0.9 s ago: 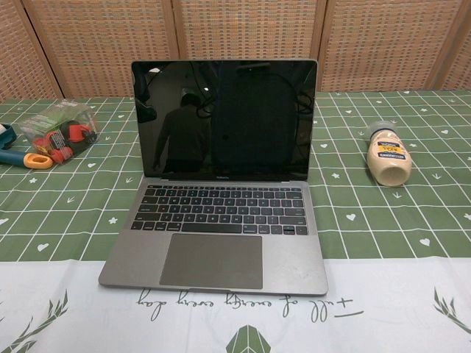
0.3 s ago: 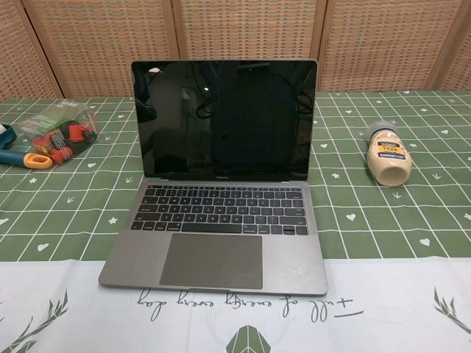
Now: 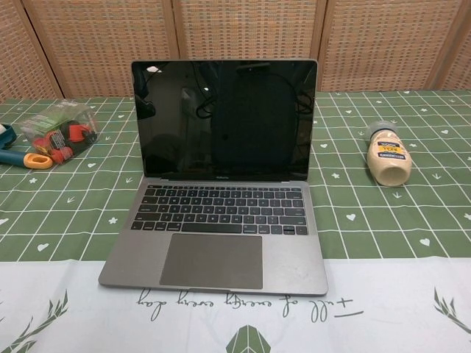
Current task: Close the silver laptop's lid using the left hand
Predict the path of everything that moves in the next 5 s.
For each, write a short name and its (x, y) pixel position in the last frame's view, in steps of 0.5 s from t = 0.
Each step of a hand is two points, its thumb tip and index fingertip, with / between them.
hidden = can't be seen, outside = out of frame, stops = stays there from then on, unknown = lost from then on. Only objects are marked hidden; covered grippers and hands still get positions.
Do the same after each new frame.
silver laptop: (219, 179) (219, 179) (219, 179) (219, 179) (219, 179) (219, 179) (219, 186) (218, 202) (217, 222) (216, 235) (217, 237)
left robot hand: outside (5, 56)/(66, 27) (133, 30)/(158, 20) (196, 33)/(195, 37) (213, 46)/(209, 60) (218, 42)/(215, 60) (219, 53)/(214, 72) (207, 86)/(200, 103) (189, 142)/(180, 155) (180, 195)/(169, 207) (185, 235)/(172, 249)

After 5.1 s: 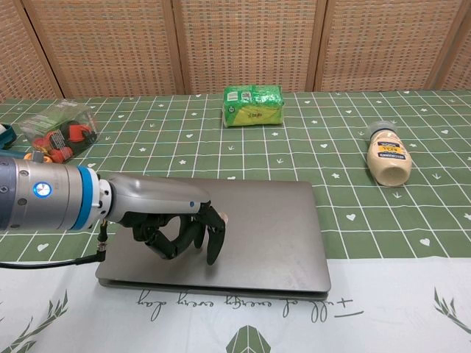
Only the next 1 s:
left robot hand: (185, 242)/(172, 255) (184, 233)/(169, 246) (105, 185)/(151, 101)

